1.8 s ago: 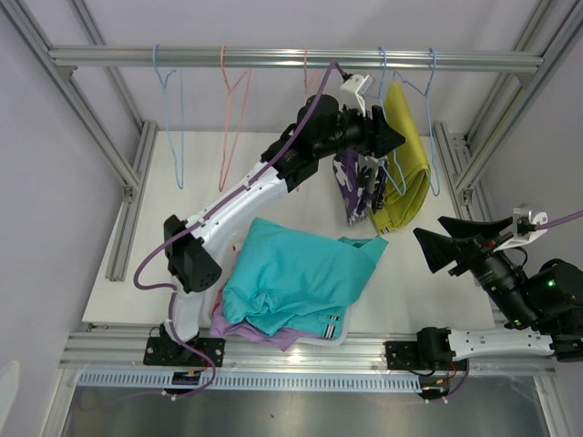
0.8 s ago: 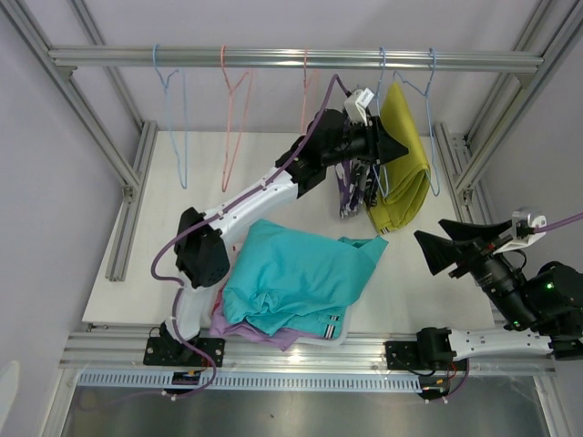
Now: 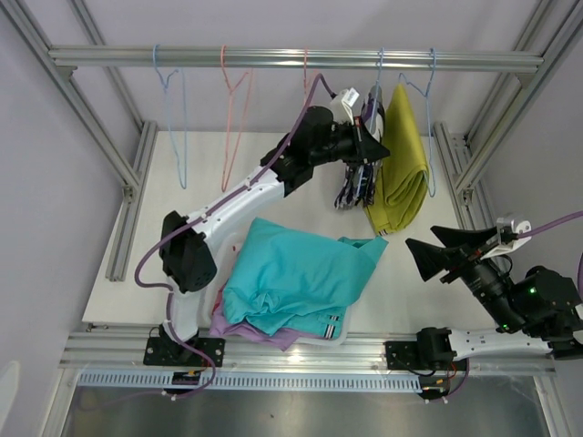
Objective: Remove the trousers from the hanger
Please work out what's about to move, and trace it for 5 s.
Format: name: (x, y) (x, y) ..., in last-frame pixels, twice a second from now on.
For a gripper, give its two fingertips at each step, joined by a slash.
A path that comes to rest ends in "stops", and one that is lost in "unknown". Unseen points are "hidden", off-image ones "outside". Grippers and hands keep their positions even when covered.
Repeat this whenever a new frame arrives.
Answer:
purple camouflage trousers: (363, 155) (364, 149) (361, 158) (350, 189) (341, 196) (338, 197) (336, 194) (338, 176) (343, 168) (369, 168) (383, 171)
blue wire hanger: (370, 128) (369, 118) (364, 121) (353, 147) (346, 151) (344, 153) (341, 153) (340, 139) (340, 131) (353, 142) (355, 164)
robot's left gripper: (389, 152)/(389, 152) (385, 136)/(386, 136) (379, 144)/(380, 144) (362, 148)/(362, 148) (347, 147)/(347, 147) (342, 150)/(342, 150) (340, 154)/(340, 154) (334, 146)/(334, 146) (336, 138)/(336, 138) (330, 152)/(330, 152) (325, 180)/(325, 180)
robot's right gripper: (408, 237)/(432, 226) (404, 241)/(427, 228) (393, 240)/(421, 227) (362, 233)/(397, 222) (345, 211)/(378, 204) (333, 199)/(365, 192) (345, 190)/(349, 190) (347, 169)/(348, 169) (356, 143)/(358, 142) (386, 138)/(388, 138) (403, 138)/(405, 138)

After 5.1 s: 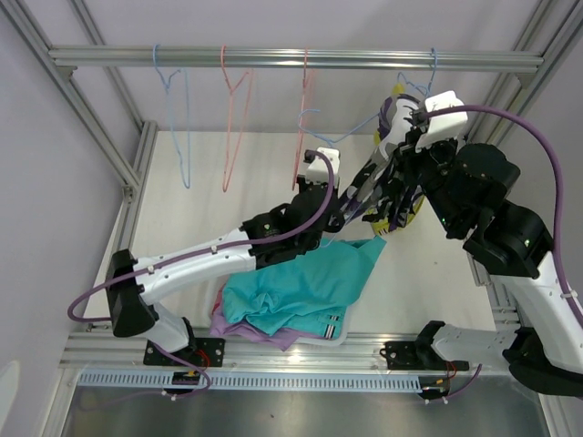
purple camouflage trousers: (384, 172) (385, 175) (386, 177) (387, 178) (387, 180) (385, 183) (372, 193) (382, 185) (380, 179) (386, 178) (416, 192)
blue wire hanger: (355, 167) (352, 175) (350, 182) (350, 183) (351, 183) (351, 184) (352, 178) (377, 170) (372, 202) (352, 215) (321, 215)
robot's left gripper: (326, 182)/(326, 182) (323, 197)/(323, 197) (328, 203)/(328, 203) (333, 208)/(333, 208) (346, 204)/(346, 204) (328, 202)/(328, 202) (325, 203)/(325, 203) (357, 192)/(357, 192) (342, 229)/(342, 229) (327, 234)/(327, 234) (308, 229)/(308, 229)
robot's right gripper: (407, 137)/(408, 136) (408, 140)/(409, 139) (407, 135)/(408, 134) (413, 120)/(415, 120) (407, 116)/(409, 116) (401, 151)/(402, 150) (370, 171)/(371, 171) (375, 169)/(376, 169) (383, 157)/(384, 156) (403, 143)/(405, 142) (483, 151)/(485, 151)

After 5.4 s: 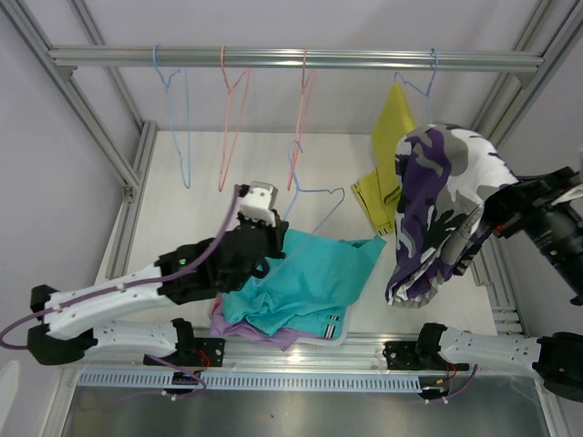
purple camouflage trousers: (445, 206) (387, 242) (344, 261) (312, 276) (290, 286) (278, 289) (273, 290) stops
blue wire hanger: (296, 216) (264, 207) (255, 202) (236, 191) (229, 189) (232, 194) (236, 197) (243, 200) (265, 202) (295, 175) (344, 153)
robot's left gripper: (286, 222)/(286, 222) (247, 222)/(247, 222) (235, 218)/(235, 218) (192, 206)/(192, 206) (199, 210)/(199, 210) (197, 215)/(197, 215) (203, 216)/(203, 216) (211, 218)/(211, 218) (243, 217)/(243, 217) (282, 188)/(282, 188) (333, 164)/(333, 164)
robot's right gripper: (471, 171)/(472, 171) (406, 207)/(407, 207) (343, 225)/(344, 224) (283, 258)/(284, 257) (239, 288)/(239, 287) (219, 300)/(236, 285) (243, 279)/(252, 269) (269, 286)/(270, 286) (287, 252)/(290, 249) (372, 224)/(378, 220) (396, 203)/(410, 199)

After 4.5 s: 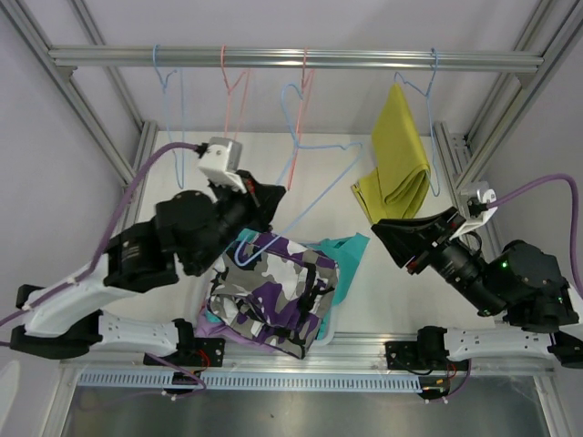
blue wire hanger: (295, 175) (344, 153) (346, 105) (359, 108) (364, 115) (367, 123) stops
robot's left gripper: (282, 188)/(282, 188) (333, 164)/(333, 164) (342, 120)/(342, 120) (352, 121)/(352, 121) (356, 121)/(356, 121) (353, 150)/(360, 151) (358, 144)/(378, 150) (407, 121)/(427, 127) (416, 128)/(435, 132) (423, 144)/(442, 147) (432, 146)/(450, 148)
robot's right gripper: (372, 224)/(378, 219) (397, 203)/(410, 199) (424, 202)/(438, 199) (423, 208)/(440, 204) (424, 210)/(442, 205) (420, 212)/(442, 206) (428, 210)/(456, 204) (465, 203)/(492, 205) (460, 205)/(489, 206) (456, 206)/(486, 207) (453, 208)/(483, 207)

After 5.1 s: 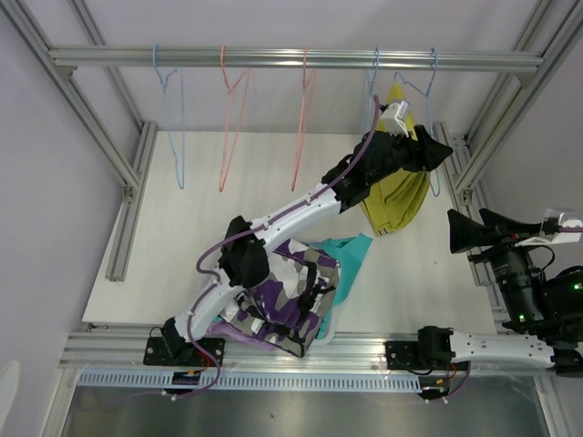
yellow-green trousers: (395, 166) (396, 165) (397, 165) (395, 165) (399, 176) (403, 178) (408, 155) stops
blue wire hanger: (422, 120) (423, 120) (424, 120) (422, 120) (420, 124) (415, 126) (433, 115) stops
robot's left gripper: (432, 148)/(450, 149) (442, 138)/(451, 139) (442, 141)/(445, 141) (435, 141)/(437, 142) (423, 126)/(425, 127) (423, 101)/(423, 101) (407, 136)/(432, 152) (389, 148)/(418, 164) (353, 170)/(380, 186) (325, 182)/(350, 200) (297, 187)/(321, 205)
robot's right gripper: (451, 208)/(481, 207) (448, 210)/(478, 208) (448, 210)/(479, 208) (446, 211)/(477, 209) (443, 209)/(476, 206) (408, 221)/(445, 215) (429, 218)/(466, 217) (469, 194)/(505, 192) (418, 206)/(459, 190) (456, 158)/(508, 174) (564, 96)/outside

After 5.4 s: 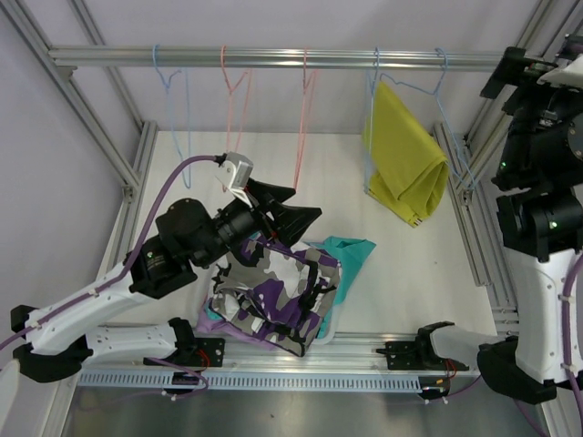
blue wire hanger: (370, 123) (367, 123) (370, 123) (370, 123) (368, 123) (367, 123) (365, 122) (366, 120) (367, 120) (362, 120) (358, 120)
yellow-green trousers: (405, 156) (405, 156) (405, 156) (405, 156) (405, 157) (403, 161) (400, 162) (396, 158) (402, 170) (402, 178) (403, 184)
blue wire hanger: (431, 116) (431, 116) (431, 116) (431, 116) (430, 117) (429, 119) (424, 116) (423, 95) (442, 106) (447, 123) (451, 135)
robot's left gripper: (294, 190)/(319, 208) (294, 197)/(319, 215) (286, 205)/(311, 222) (283, 211)/(308, 228) (283, 213)/(308, 230) (285, 214)/(310, 231) (281, 216)/(306, 233) (277, 219)/(302, 236) (270, 225)/(294, 240) (285, 233)/(307, 247) (323, 243)/(339, 256)
robot's right gripper: (516, 50)/(580, 63) (421, 91)/(465, 85) (443, 110)/(482, 112) (436, 118)/(466, 122) (440, 111)/(452, 115) (436, 112)/(437, 113) (427, 111)/(427, 111) (435, 82)/(435, 82) (457, 95)/(457, 95) (466, 114)/(466, 114) (478, 123)/(478, 123)

